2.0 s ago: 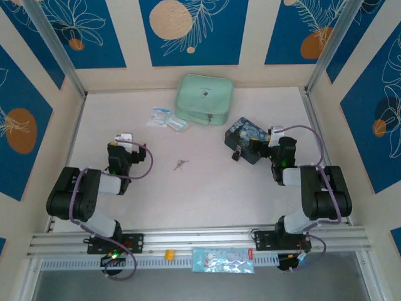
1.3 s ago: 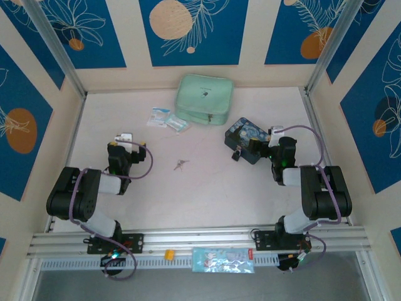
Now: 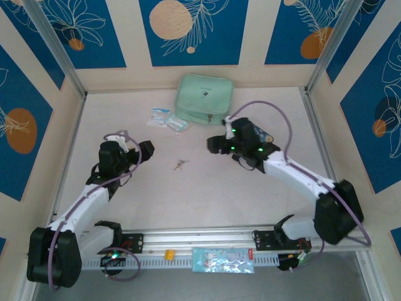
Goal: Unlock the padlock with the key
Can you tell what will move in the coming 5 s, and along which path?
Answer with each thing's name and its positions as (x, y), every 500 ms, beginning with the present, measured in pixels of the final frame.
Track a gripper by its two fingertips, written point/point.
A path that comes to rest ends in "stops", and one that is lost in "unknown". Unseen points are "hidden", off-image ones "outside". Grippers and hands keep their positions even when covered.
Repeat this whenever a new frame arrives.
silver keys on a ring: (181, 164) hidden hidden hidden (189, 164) stops
robot's left gripper: (134, 149)/(151, 144) (133, 168)/(147, 158) (131, 168)/(145, 157) (129, 167)/(144, 157) (135, 168)/(148, 157) (146, 164)/(157, 154) (148, 163)/(159, 152) (147, 163)/(158, 152) (151, 165)/(162, 154) (168, 168)/(177, 157) (174, 164)/(181, 151)
robot's right gripper: (211, 142)/(227, 139) (178, 163)/(190, 161) (176, 168)/(188, 166) (182, 164)/(185, 163) (190, 163)/(190, 163) (194, 163)/(194, 163) (191, 161)/(199, 159) (193, 163)/(195, 163) stops

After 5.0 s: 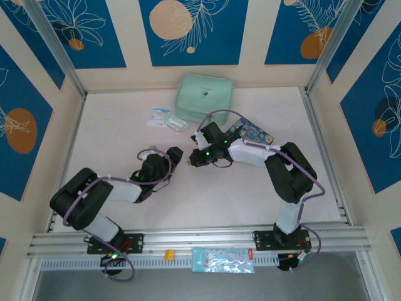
silver keys on a ring: (190, 163) (194, 168) (199, 172) hidden hidden (195, 170) (190, 163) (190, 152) (189, 146) stops
robot's left gripper: (174, 164)/(181, 151) (170, 158)/(178, 146) (156, 160)/(166, 148) (152, 163)/(163, 151) (155, 163)/(166, 152) (168, 161)/(177, 152) (179, 159)/(185, 152) (182, 160)/(186, 148) (186, 156)/(186, 143) (187, 153)/(186, 140) (187, 151)/(186, 143)
robot's right gripper: (192, 162)/(192, 162) (198, 177)/(207, 176) (195, 169)/(204, 166) (200, 172)/(205, 171) (203, 170)/(203, 170) (196, 168)/(196, 168) (192, 161)/(192, 161) (197, 149)/(197, 149) (192, 143)/(192, 143) stops

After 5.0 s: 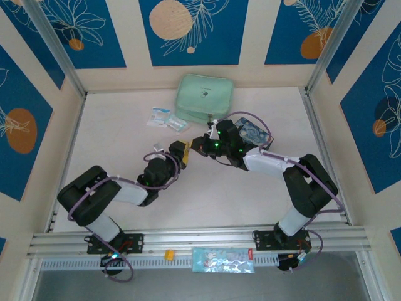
silver keys on a ring: (189, 146) (190, 147) (196, 152) (192, 152) (192, 151) (193, 151) (193, 151) (182, 152) (172, 155) (167, 156) (162, 158)
blue painted tin box: (249, 140) (249, 140) (249, 140) (249, 140) (249, 140) (249, 140) (249, 140) (249, 140) (249, 140) (242, 140) (222, 143)
small black padlock: hidden hidden (236, 154) (236, 154) (236, 154) (236, 154) (236, 154) (236, 154) (236, 154) (232, 155) (218, 159)
robot's left gripper: (187, 151)/(186, 143) (187, 154)/(187, 144) (180, 150)/(183, 141) (183, 149)/(190, 144) (187, 146)/(191, 142) (189, 143)/(190, 143) (191, 142)/(191, 142) (182, 142)/(182, 142) (167, 144)/(167, 144) (163, 145)/(163, 145) (159, 148)/(159, 148)
robot's right gripper: (190, 145)/(190, 145) (193, 145)/(193, 145) (198, 149)/(198, 149) (193, 148)/(193, 148) (192, 147)/(192, 147) (191, 148)/(191, 148) (193, 147)/(194, 147) (215, 126)/(228, 131) (263, 130)/(280, 144) (253, 138)/(268, 147) (225, 142)/(238, 143)

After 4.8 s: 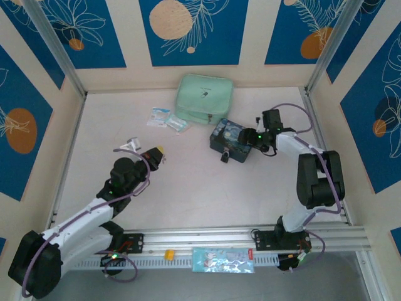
silver keys on a ring: (164, 157) (159, 159) (155, 161) (162, 154) (170, 145) (168, 143) (167, 141) (171, 141) (179, 144) stops
blue painted tin box: (232, 140) (207, 147) (182, 154) (177, 155) stops
small black padlock: (225, 156) (208, 163) (192, 169) (189, 171) stops
robot's left gripper: (160, 147)/(160, 147) (157, 149)/(157, 149) (150, 152)/(150, 152) (159, 148)/(159, 148) (167, 137)/(167, 137) (167, 133)/(167, 133) (166, 132)/(166, 132) (162, 136)/(166, 132) (161, 142)/(168, 140) (174, 139)/(177, 138) (176, 138)/(176, 138)
robot's right gripper: (241, 140)/(254, 145) (205, 143)/(215, 140) (186, 148)/(195, 142) (186, 137)/(198, 131) (179, 137)/(183, 136) (168, 142)/(170, 142) (167, 140)/(168, 141) (170, 142)/(170, 142) (181, 145)/(181, 145) stops

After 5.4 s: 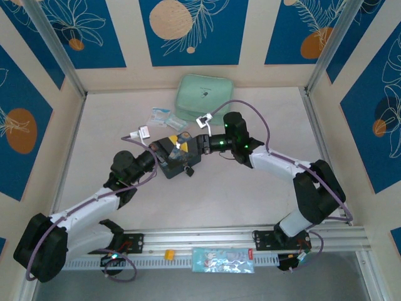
robot's right gripper: (181, 147)/(185, 146) (178, 143)/(179, 142) (176, 144)/(178, 144) (179, 147)/(179, 147) (180, 147)/(180, 147) (182, 144)/(182, 144) (180, 142)/(180, 142) (184, 139)/(193, 128) (191, 133)/(195, 132) (184, 136)/(186, 135) (182, 137)/(183, 137)

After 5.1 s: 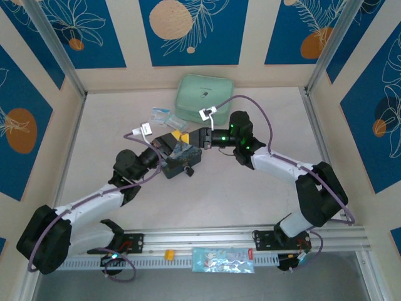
silver keys on a ring: (180, 139) (185, 137) (199, 144) (208, 152) (209, 153) (210, 152) (210, 159) (208, 166) (204, 167) (201, 167) (198, 167)
blue painted tin box: (177, 155) (177, 155) (177, 155) (177, 155) (177, 155) (177, 155) (175, 152) (174, 148) (173, 146) stops
small black padlock: (189, 171) (189, 171) (189, 171) hidden hidden hidden hidden hidden (189, 162) stops
robot's left gripper: (179, 132)/(179, 132) (171, 133)/(176, 132) (166, 158)/(175, 154) (183, 176)/(192, 174) (184, 172)/(192, 169) (185, 172)/(194, 168) (191, 163)/(192, 163) (190, 163)/(190, 162) (188, 160)/(188, 159) stops
robot's right gripper: (182, 138)/(182, 137) (186, 136)/(186, 136) (200, 141)/(200, 141) (212, 154)/(212, 154) (213, 153)/(213, 153) (213, 152)/(213, 152) (215, 161)/(215, 161) (211, 166)/(211, 166) (206, 168)/(206, 168) (201, 168)/(201, 168) (200, 166)/(200, 166)

